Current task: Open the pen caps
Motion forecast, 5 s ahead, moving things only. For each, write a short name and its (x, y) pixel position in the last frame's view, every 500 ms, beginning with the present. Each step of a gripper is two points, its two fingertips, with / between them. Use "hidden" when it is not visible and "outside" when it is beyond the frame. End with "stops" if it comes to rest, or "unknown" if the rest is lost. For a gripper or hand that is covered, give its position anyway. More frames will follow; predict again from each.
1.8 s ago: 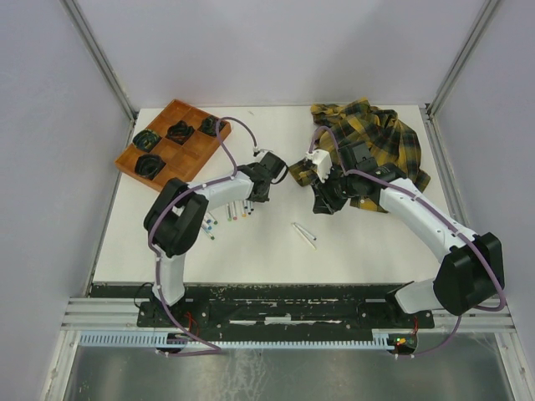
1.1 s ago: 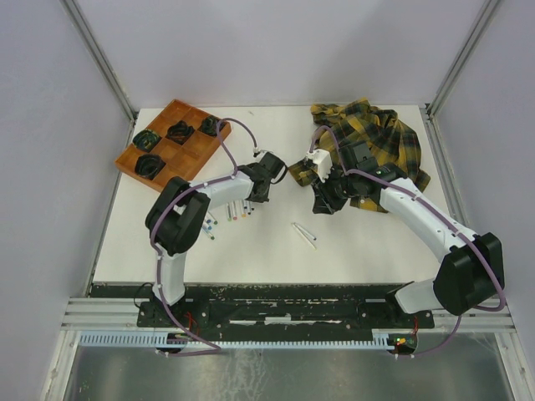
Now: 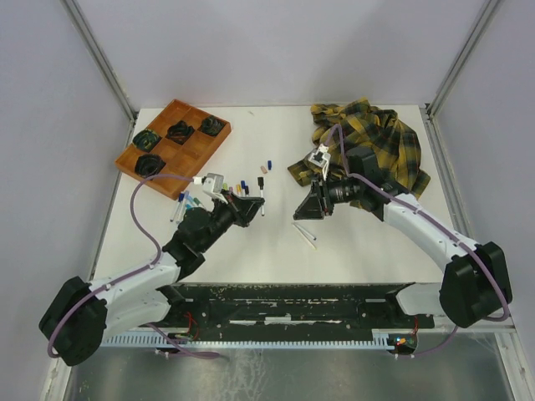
white marker pen: (262, 198) (270, 197) (279, 200) (279, 200) (279, 203) (280, 206) (280, 207) (287, 210) (287, 211) (291, 217) (312, 207)
black pen cap: (261, 182) (265, 181) (275, 186) (275, 185) (274, 190) hidden hidden hidden (270, 171) (234, 124) (254, 160)
robot's left gripper: (262, 198)/(263, 198) (270, 198)/(270, 198) (280, 203)/(280, 203) (280, 202)/(282, 204) (263, 185)/(272, 190) (276, 187)/(280, 190) (281, 189)/(281, 190) (289, 194)/(290, 195) (282, 189)/(283, 189) (231, 114)/(232, 114) (254, 159)/(255, 158)
robot's right gripper: (294, 216)/(296, 212) (285, 210)/(285, 203) (277, 221)/(276, 215) (277, 220)/(277, 220) (278, 224)/(278, 224) (279, 226)/(279, 226) (279, 226)/(279, 226) (277, 222)/(277, 218) (274, 216)/(274, 216) (279, 221)/(279, 221) (307, 211)/(307, 211)

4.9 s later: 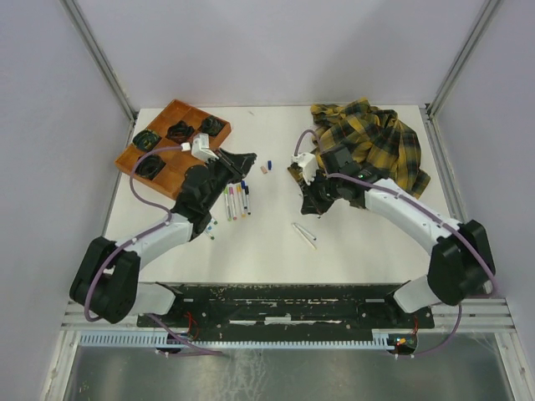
white marker pen: (311, 206) (318, 220) (314, 229) stops
black pen cap: (254, 159) (251, 171) (251, 179) (255, 184) hidden hidden hidden hidden (277, 165) stops
robot's left gripper: (253, 155)/(254, 154) (250, 168)/(251, 167) (250, 175)/(252, 175) (255, 182)/(257, 181) (273, 176)/(275, 175) (277, 158)/(279, 157) (275, 162)/(277, 162) (275, 163)/(277, 163) (275, 164)/(278, 164) (275, 164)/(280, 163) (271, 155)/(276, 155)
robot's right gripper: (304, 209)/(304, 209) (316, 227)/(316, 226) (313, 230)/(315, 228) (311, 230)/(314, 227) (313, 219)/(317, 215) (330, 199)/(336, 194) stops

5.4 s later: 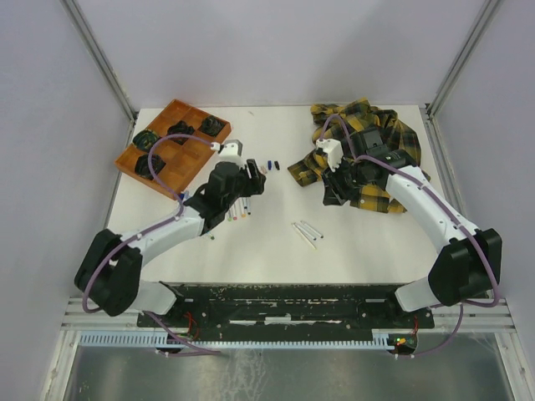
white marker pen: (248, 200) (248, 200) (248, 200) (248, 200) (248, 200) (250, 201) (258, 200) (259, 200) (265, 201) (272, 199) (278, 193)
black pen cap: hidden hidden hidden hidden hidden hidden (260, 186) (258, 185) (262, 185) (268, 183) (273, 178)
robot's left gripper: (248, 177)/(264, 176) (242, 197)/(258, 196) (248, 196)/(254, 196) (247, 199)/(251, 199) (247, 201)/(251, 201) (250, 200)/(250, 200) (258, 198)/(258, 198) (259, 197)/(259, 197) (266, 199)/(266, 199) (273, 198)/(273, 198) (279, 191)/(279, 191)
robot's right gripper: (324, 202)/(329, 196) (324, 205)/(328, 199) (324, 205)/(328, 199) (324, 205)/(328, 199) (324, 205)/(328, 199) (322, 206)/(326, 200) (312, 209)/(316, 204) (303, 208)/(305, 204) (300, 208)/(300, 204) (298, 205)/(299, 201) (295, 203)/(296, 200)

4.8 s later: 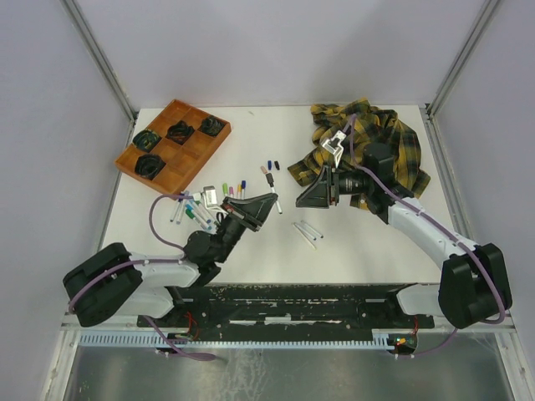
white marker pen: (275, 195) (285, 189) (288, 191) (290, 196) (294, 206) (296, 208) (297, 209) (297, 210) (298, 212) (299, 215) (313, 206)
black pen cap: (270, 179) (281, 175) (283, 176) (283, 182) (285, 193) (286, 194) (288, 195) (288, 195) (274, 170) (247, 125) (257, 147)
robot's left gripper: (276, 193)/(276, 193) (286, 190)/(286, 190) (289, 190)/(290, 191) (275, 188)/(287, 191) (270, 188)/(283, 192) (276, 185)/(286, 188) (291, 186)/(292, 187) (292, 187)/(293, 187) (292, 185)/(293, 185) (246, 108)/(246, 108) (256, 142)/(257, 141)
robot's right gripper: (297, 203)/(297, 200) (288, 206)/(288, 202) (287, 206)/(287, 206) (290, 210)/(290, 210) (296, 218)/(296, 218) (297, 220)/(297, 220) (297, 220)/(297, 220) (294, 219)/(295, 215) (291, 213)/(291, 213) (292, 219)/(292, 219) (311, 209)/(311, 209)

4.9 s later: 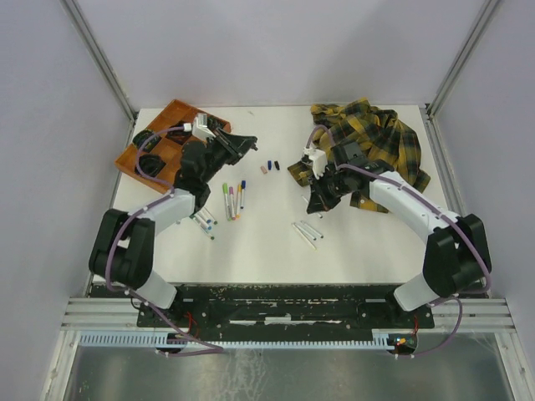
white marker pen: (312, 206) (323, 206) (325, 206) (325, 208) (324, 209) (320, 215) (318, 220) stops
black pen cap: (254, 146) (282, 152) (285, 156) (284, 159) stops
robot's left gripper: (255, 139)/(256, 138) (282, 147)/(283, 146) (282, 158)/(283, 158) (281, 159)/(284, 158) (280, 156)/(287, 153) (263, 149)/(272, 147) (230, 188)/(246, 187) (226, 210)/(241, 210) (229, 215)/(245, 215) (233, 215)/(250, 213) (236, 208)/(255, 206)
robot's right gripper: (310, 209)/(310, 209) (321, 211)/(321, 211) (323, 209)/(323, 209) (322, 211)/(322, 211) (322, 215)/(322, 215) (318, 221)/(319, 221) (316, 223)/(319, 221) (317, 222)/(320, 221) (317, 211)/(321, 208) (318, 204)/(321, 201) (316, 208)/(319, 204)

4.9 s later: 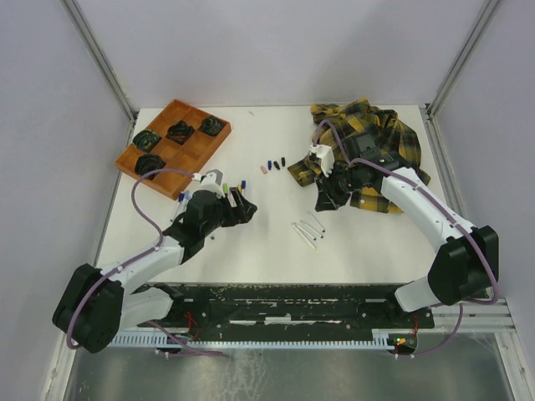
white marker with blue cap: (243, 195) (243, 195) (243, 195) (243, 195) (243, 195) (244, 194) (255, 192) (268, 194) (274, 195) (279, 197) (280, 197)
robot's left gripper: (236, 209)/(255, 207) (238, 197)/(251, 196) (243, 193)/(248, 193) (241, 195)/(246, 195) (242, 196)/(245, 196) (244, 197)/(245, 197) (255, 193)/(256, 193) (269, 197)/(269, 197) (277, 198)/(277, 198) (281, 200)/(281, 200) (283, 200)/(283, 200)
robot's right gripper: (316, 208)/(319, 204) (316, 209)/(318, 205) (316, 210)/(318, 206) (316, 210)/(318, 206) (316, 210)/(318, 206) (313, 211)/(315, 208) (305, 212)/(307, 209) (295, 210)/(295, 207) (285, 209)/(285, 204) (280, 219)/(280, 214) (280, 220)/(280, 217)

